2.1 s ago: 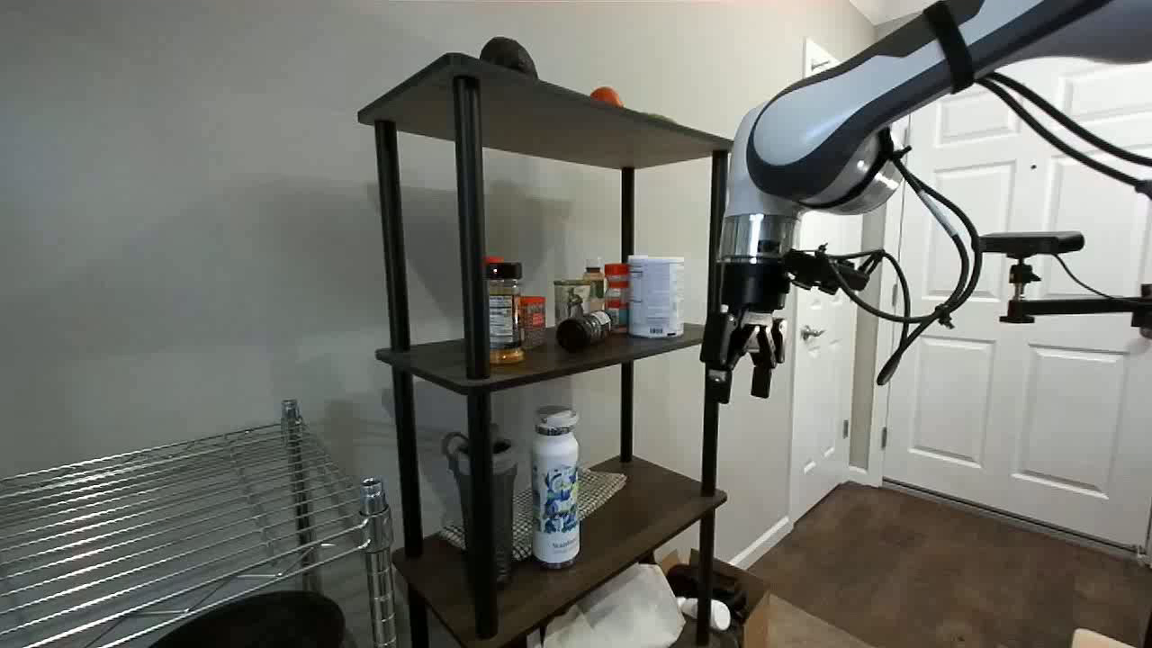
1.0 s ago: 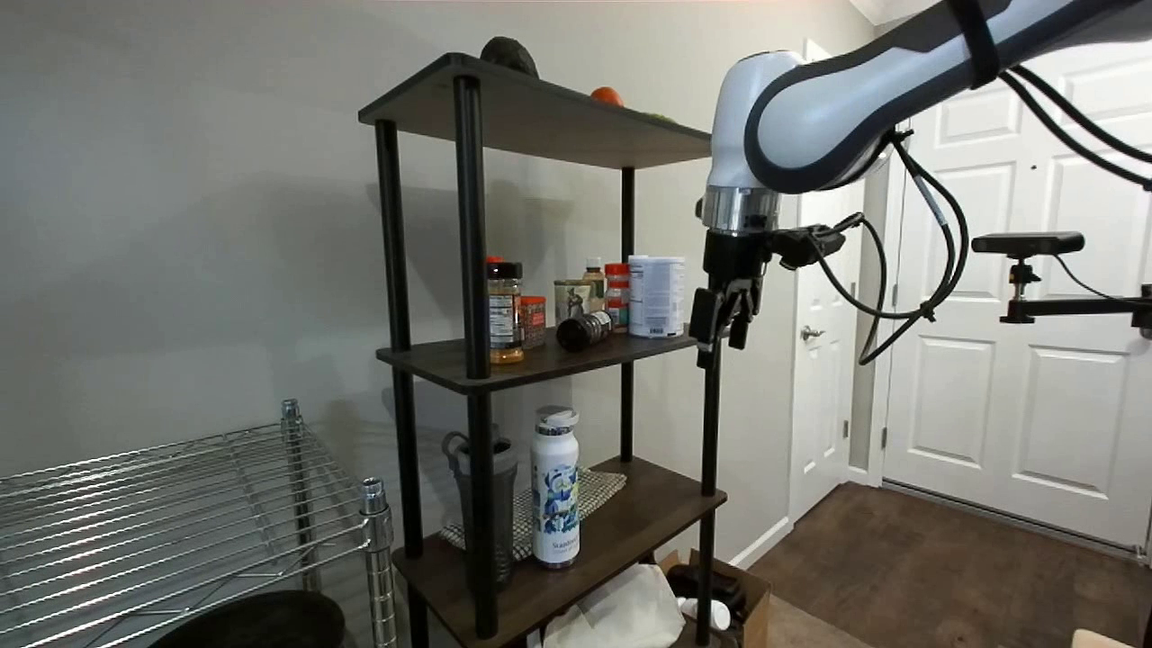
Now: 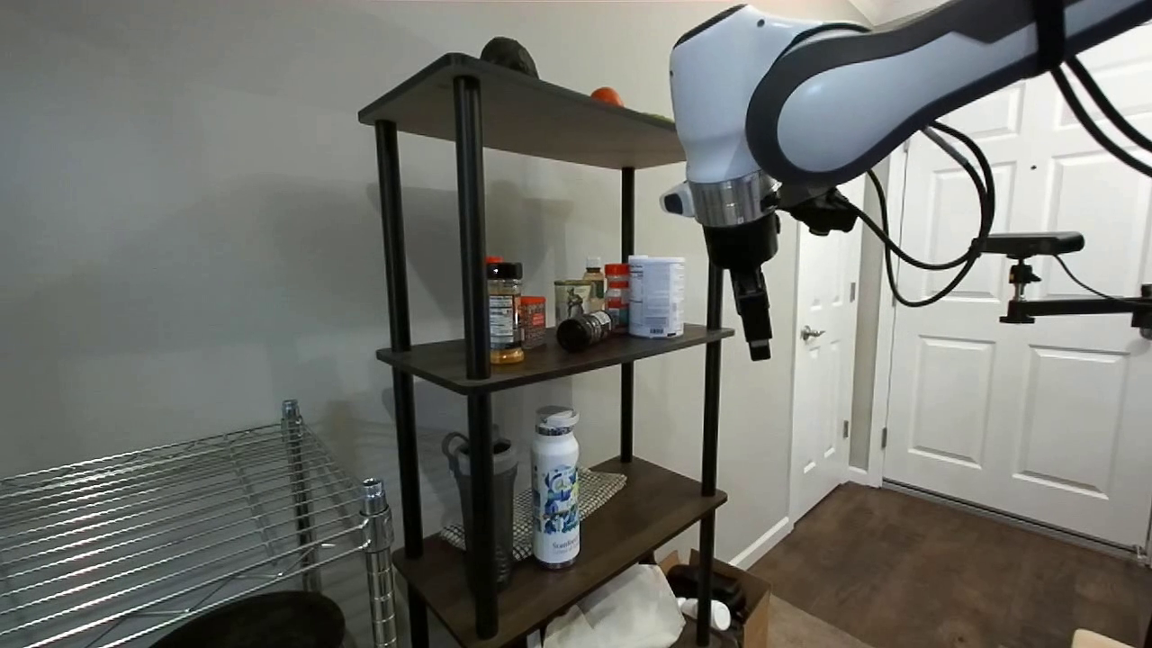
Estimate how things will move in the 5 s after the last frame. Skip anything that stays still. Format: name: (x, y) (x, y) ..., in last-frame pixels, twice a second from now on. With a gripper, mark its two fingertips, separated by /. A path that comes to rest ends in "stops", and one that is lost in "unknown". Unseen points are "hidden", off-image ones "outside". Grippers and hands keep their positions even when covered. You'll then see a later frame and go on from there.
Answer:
gripper: (752, 315)/(760, 355) (751, 312)/(779, 351) (751, 312)/(779, 351) (720, 310)/(752, 347) (668, 312)/(713, 346) (637, 307)/(686, 340) (615, 283)/(664, 316) (595, 280)/(642, 310) (592, 281)/(639, 311) (595, 282)/(642, 312) (586, 283)/(631, 312)

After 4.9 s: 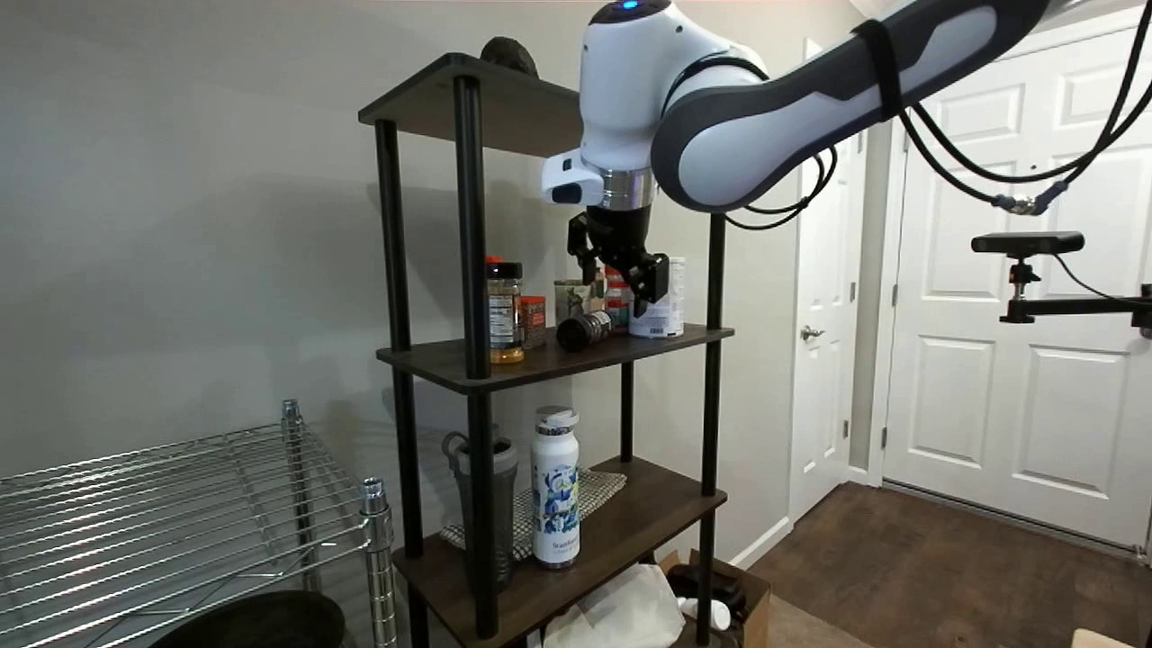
gripper: (592, 283)/(637, 312) (572, 286)/(616, 314) (581, 298)/(622, 325) (582, 294)/(622, 321) (576, 299)/(615, 325) (575, 300)/(615, 326) stops

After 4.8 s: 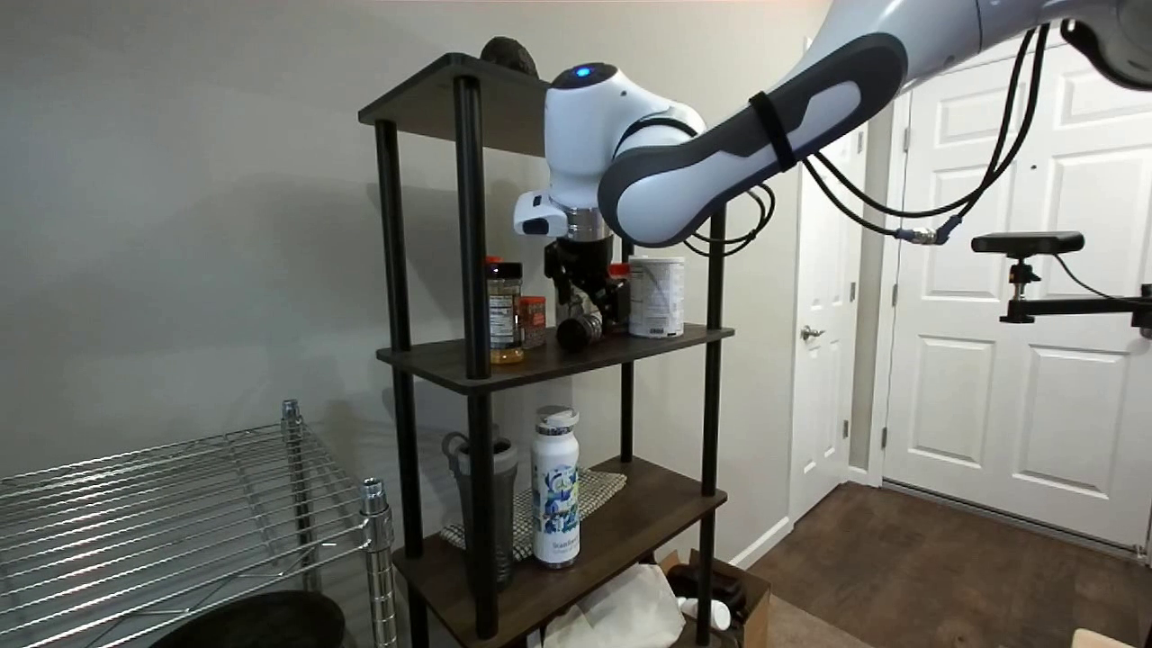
gripper: (567, 302)/(606, 330) (568, 302)/(607, 330) (565, 298)/(601, 328) (573, 299)/(608, 328) (573, 303)/(608, 332) (569, 304)/(603, 334) (568, 308)/(603, 338) (566, 314)/(602, 344) (567, 316)/(603, 346) (566, 318)/(602, 347) (571, 327)/(594, 345)

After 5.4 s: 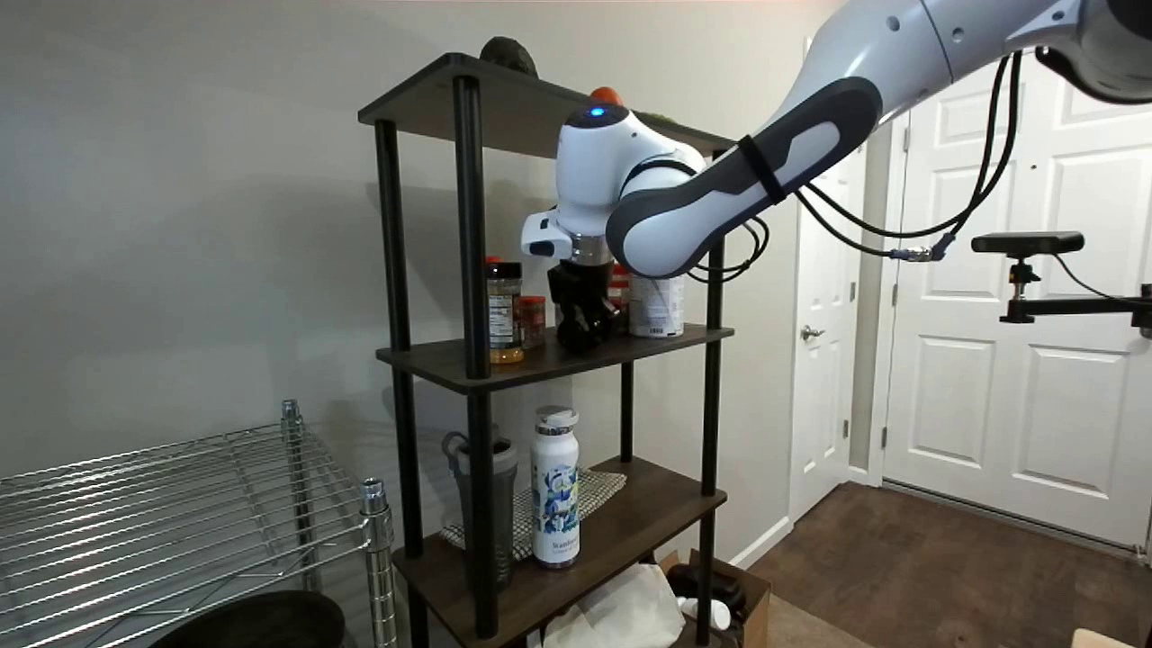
gripper: (572, 327)/(593, 345) (571, 327)/(592, 345) (565, 324)/(586, 342) (558, 319)/(579, 338) (555, 318)/(573, 338) (560, 312)/(577, 333) (572, 300)/(588, 323) (579, 293)/(593, 317) (581, 282)/(594, 306) stops

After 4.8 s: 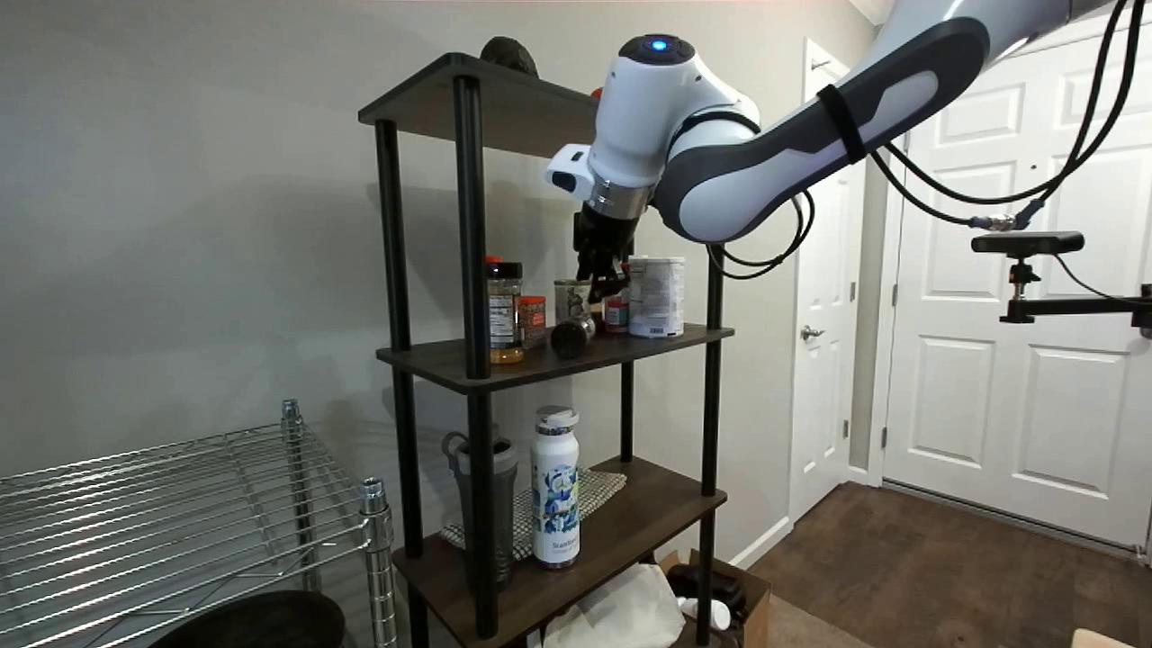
gripper: (583, 280)/(594, 300) (581, 275)/(596, 305) (573, 274)/(599, 315) (564, 285)/(600, 320) (554, 293)/(597, 323) (548, 303)/(594, 331) (543, 310)/(590, 336) (540, 320)/(588, 345) (539, 326)/(586, 350) (540, 329)/(584, 351) (546, 335)/(574, 350)

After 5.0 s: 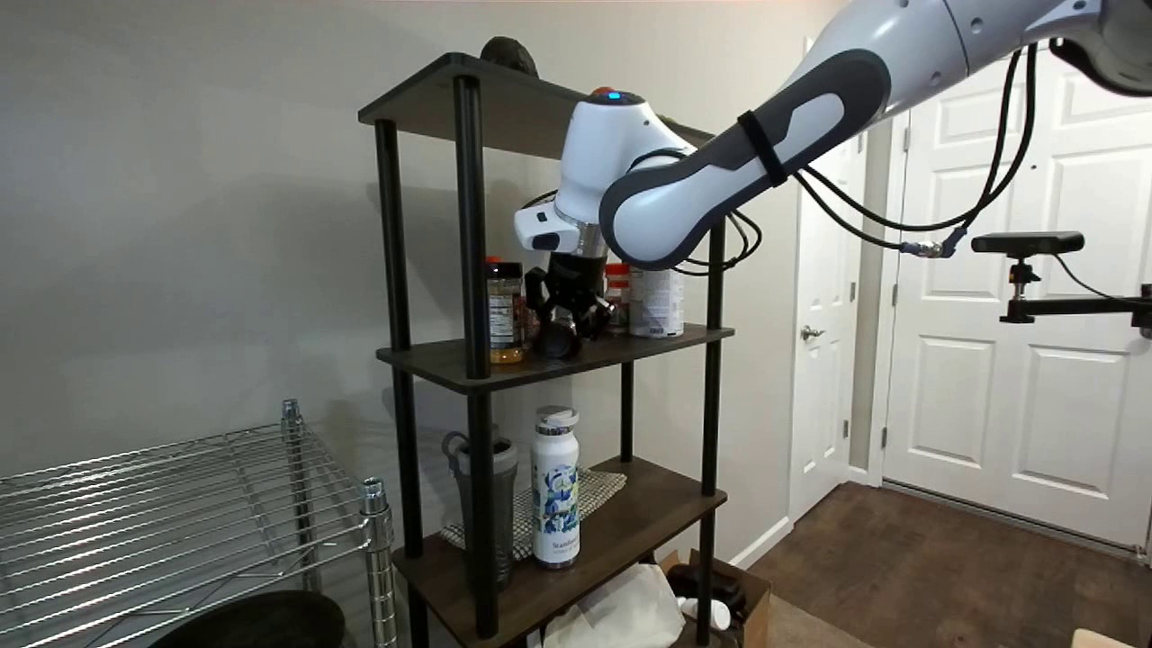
spice jar with black lid: (562, 337) (562, 337) (562, 337) (557, 323) (556, 306) (558, 296) (556, 289) stops
gripper: (546, 335)/(574, 350) (546, 335)/(574, 350) (545, 334)/(573, 349) (540, 323)/(568, 338) (540, 303)/(566, 321) (544, 294)/(566, 314) (541, 285)/(561, 307) (540, 284)/(556, 307) (550, 275)/(559, 299) (550, 279)/(557, 302) (539, 272)/(540, 294)

